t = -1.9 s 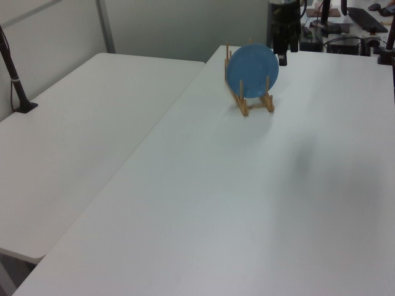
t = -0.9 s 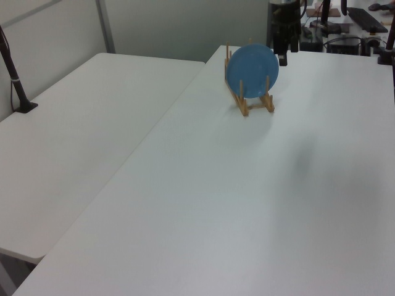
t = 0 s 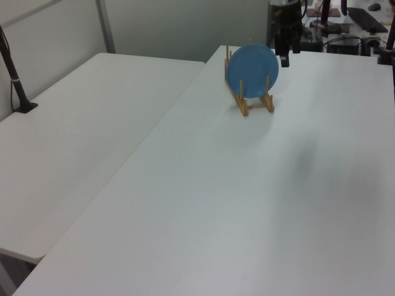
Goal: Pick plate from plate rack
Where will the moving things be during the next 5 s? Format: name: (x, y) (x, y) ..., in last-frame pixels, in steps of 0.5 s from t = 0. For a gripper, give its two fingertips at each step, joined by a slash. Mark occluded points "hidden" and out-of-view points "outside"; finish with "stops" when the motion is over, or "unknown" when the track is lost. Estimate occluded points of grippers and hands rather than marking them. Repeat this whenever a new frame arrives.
gripper: (296, 54)/(286, 66) (296, 53)/(286, 66) (298, 51)/(287, 63) (294, 46)/(283, 58) (289, 33)/(280, 44) (283, 23)/(280, 35) (278, 22)/(276, 35) (271, 28)/(270, 41) (264, 40)/(264, 48) (261, 40)/(261, 47) (261, 39)/(261, 45)

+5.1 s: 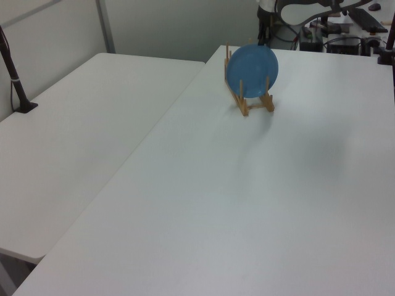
blue plate: (252, 71) (252, 71) (252, 70) (252, 70) (249, 70) (247, 54) (243, 41) (245, 45) (273, 72) (298, 105) (310, 114)
gripper: (261, 39)/(261, 45) (259, 42)/(259, 47) (257, 42)/(258, 47) (254, 46)/(255, 48) (252, 46)/(252, 48) (252, 28)/(252, 30) (252, 16)/(251, 18) (258, 23)/(258, 24) (283, 52)/(283, 53) (301, 85)/(300, 85) (312, 94)/(312, 95)

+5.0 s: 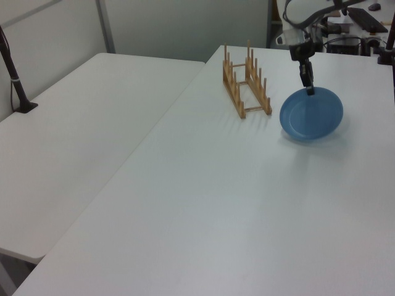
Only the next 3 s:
blue plate: (311, 114) (314, 118) (318, 120) stops
gripper: (312, 95)/(312, 96) (315, 102)/(315, 103) (319, 104)/(319, 107) (318, 102)/(317, 107) (306, 69)/(302, 80) (307, 48)/(301, 60) (307, 48)/(300, 61)

